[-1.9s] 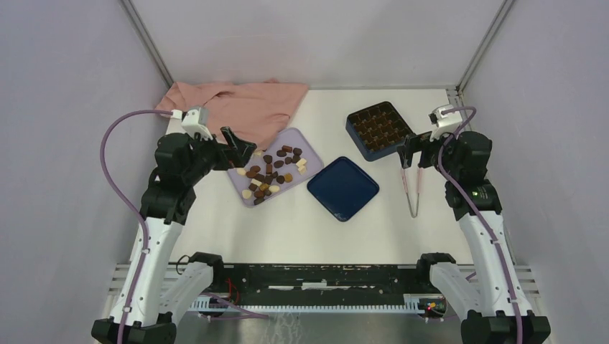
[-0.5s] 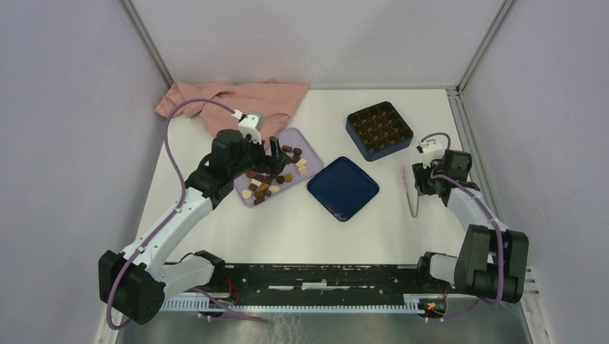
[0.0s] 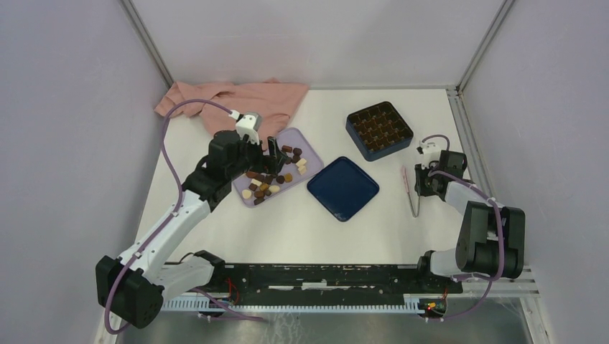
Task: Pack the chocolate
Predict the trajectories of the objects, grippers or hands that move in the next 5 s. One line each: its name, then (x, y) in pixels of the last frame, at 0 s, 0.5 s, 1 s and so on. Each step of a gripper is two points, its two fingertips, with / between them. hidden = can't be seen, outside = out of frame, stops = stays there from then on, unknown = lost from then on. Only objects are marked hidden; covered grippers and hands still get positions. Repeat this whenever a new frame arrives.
pink-tipped metal tongs: (412, 191) (410, 184) (369, 160) (360, 163) (358, 166) (357, 168) (342, 159) (340, 167) (345, 165) stops
robot's left gripper: (264, 151)/(287, 157) (292, 161)/(303, 170) (296, 170)/(297, 199) (345, 173)/(348, 197) (361, 167)/(362, 171) (365, 175)/(365, 175) (343, 152)/(343, 152) (336, 159)/(336, 159) (343, 159)/(343, 159) (343, 153)/(343, 153) (342, 151)/(342, 151)
robot's right gripper: (415, 188)/(420, 187) (411, 181)/(412, 181) (368, 153)/(368, 153) (355, 158)/(355, 157) (352, 161)/(352, 161) (352, 161)/(352, 161) (357, 164)/(362, 144) (350, 185)/(353, 164) (337, 188)/(336, 173) (336, 180)/(334, 165) (334, 175)/(333, 167)

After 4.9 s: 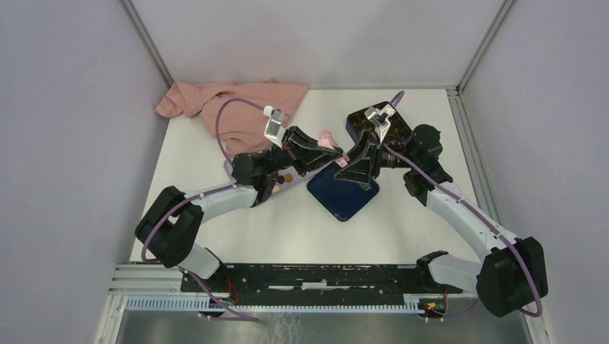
pink-tipped metal tongs: (345, 161) (345, 159) (345, 159) (345, 157) (342, 153) (331, 152) (323, 154) (322, 160) (322, 164) (324, 170) (322, 173)
robot's left gripper: (342, 151)/(342, 151) (341, 150)/(341, 150) (340, 149)/(340, 149) (334, 143)/(334, 156) (290, 145)/(301, 158) (263, 158)/(281, 167) (229, 149)/(251, 152) (230, 162)/(250, 164) stops
robot's right gripper: (334, 175)/(333, 167) (334, 175)/(333, 165) (334, 172)/(332, 165) (334, 172)/(333, 166) (337, 159)/(340, 150) (327, 159)/(330, 148) (322, 163)/(325, 153) (325, 168)/(327, 158) (330, 172)/(332, 163) (331, 179)/(333, 170) (326, 182)/(328, 173)

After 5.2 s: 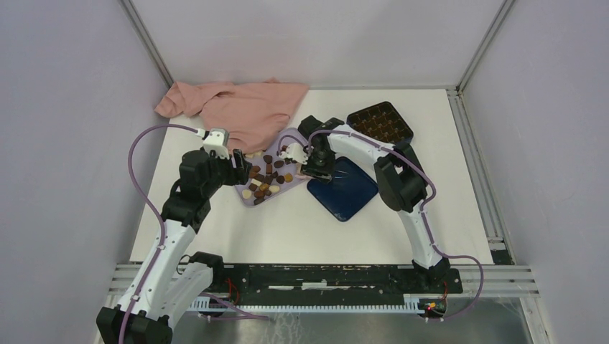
pink-tipped metal tongs: (321, 173) (321, 173) (327, 160) (326, 153) (325, 155) (326, 156) (329, 158) (330, 157) stops
robot's left gripper: (232, 162)/(251, 164) (232, 161)/(252, 164) (255, 159)/(269, 160) (284, 155)/(293, 146) (299, 153)/(312, 138) (310, 142)/(315, 135) stops
robot's right gripper: (325, 183)/(326, 173) (326, 182)/(327, 172) (326, 165)/(328, 155) (321, 167)/(323, 158) (319, 167)/(321, 158) (318, 169)/(320, 160) (323, 174)/(326, 159) (324, 180)/(327, 162) (323, 172)/(326, 160) stops

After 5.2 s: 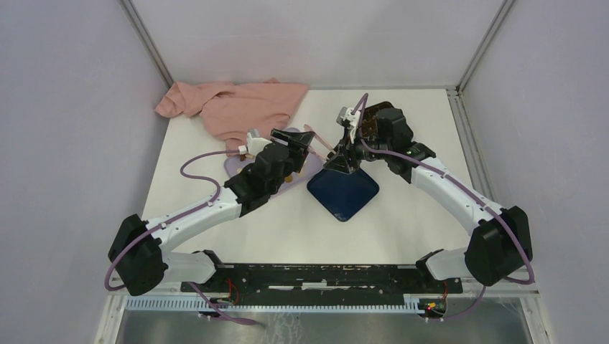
robot's left gripper: (308, 149)/(313, 133) (304, 149)/(314, 131) (312, 144)/(316, 137) (312, 146)/(315, 139) (312, 146)/(314, 138) (313, 145)/(315, 137) (313, 145)/(316, 138) (313, 146)/(315, 139) (301, 154)/(311, 133) (259, 141)/(284, 134) (219, 149)/(247, 145)
robot's right gripper: (324, 166)/(327, 158) (323, 169)/(325, 163) (322, 176)/(324, 170) (327, 178)/(332, 155) (325, 178)/(329, 162) (323, 174)/(326, 162) (323, 172)/(326, 163) (325, 169)/(327, 164) (328, 170)/(329, 164) (335, 168)/(337, 161) (333, 167)/(335, 160)

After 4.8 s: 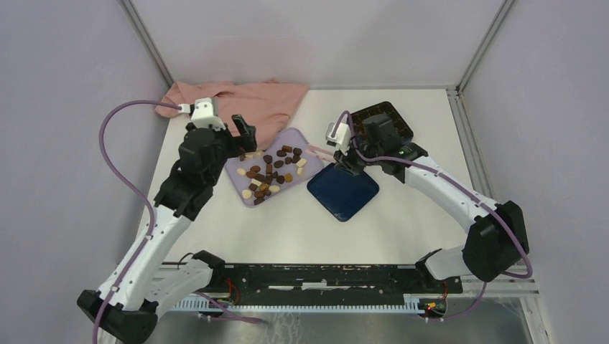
pink-tipped metal tongs: (335, 159) (324, 168) (324, 171) (322, 169) (318, 172) (318, 171) (351, 148) (379, 128) stops
rounded white chocolate: (300, 170) (300, 170) (300, 170) (300, 170) (299, 171) (298, 171) (330, 143) (358, 118) stops
robot's left gripper: (225, 132)/(254, 128) (214, 157)/(242, 155) stops
robot's right gripper: (335, 166)/(337, 159) (327, 174)/(329, 166) (331, 179)/(332, 172) (326, 178)/(328, 170) (323, 180)/(324, 172) (323, 179)/(324, 174) (335, 164)/(336, 158) (379, 136)/(383, 132) (375, 134)/(379, 130) stops

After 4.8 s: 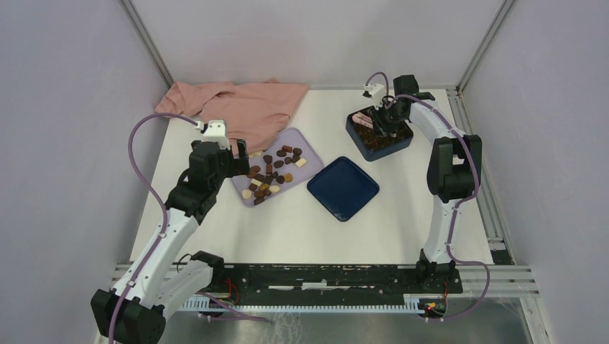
pink-tipped metal tongs: (375, 125) (375, 125) (354, 133) (333, 150) (325, 157) (323, 159) (322, 160) (319, 163) (319, 165) (340, 150) (378, 122)
square white chocolate: (301, 163) (301, 163) (301, 163) (301, 163) (301, 163) (301, 163) (300, 163) (297, 165) (296, 165) (315, 146) (355, 111)
robot's right gripper: (374, 134)/(378, 130) (373, 134)/(378, 130) (368, 134)/(371, 128) (335, 162)/(336, 155) (332, 164)/(333, 157) (331, 166)/(332, 159) (327, 167)/(327, 159) (326, 171)/(327, 165) (328, 172)/(328, 167) (337, 158)/(338, 153) (385, 125)/(389, 121)

